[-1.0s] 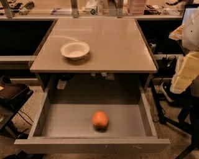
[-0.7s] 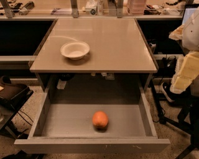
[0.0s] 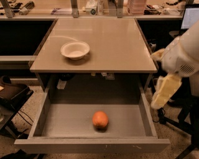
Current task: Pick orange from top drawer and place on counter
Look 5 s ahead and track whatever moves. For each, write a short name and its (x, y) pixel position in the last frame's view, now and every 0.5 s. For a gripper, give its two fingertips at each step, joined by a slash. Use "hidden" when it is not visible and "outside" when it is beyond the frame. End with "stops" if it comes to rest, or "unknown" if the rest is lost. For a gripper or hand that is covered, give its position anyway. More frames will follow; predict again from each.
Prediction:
robot gripper: (155, 107)/(151, 56) (125, 125)/(122, 85) (120, 129)/(119, 92) (116, 126)/(120, 90) (114, 123)/(120, 87) (109, 120)/(118, 86) (103, 118)/(115, 85) (98, 118)/(112, 88) (94, 125)/(109, 96) (95, 128)/(110, 100) (95, 126)/(107, 102)

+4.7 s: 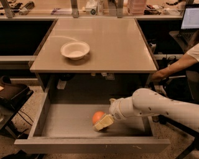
orange: (100, 120) (101, 118) (103, 111) (105, 101) (108, 91) (113, 60) (119, 30) (121, 31) (129, 33) (128, 34) (122, 46)
robot gripper: (95, 128)/(110, 100) (95, 125)/(106, 104) (97, 117)/(106, 99) (100, 107)/(107, 91) (102, 97)/(109, 83) (106, 65)/(112, 54) (109, 33)/(115, 24) (111, 34)/(117, 25) (121, 34)/(125, 27) (120, 36)/(125, 29) (114, 47)/(119, 40)

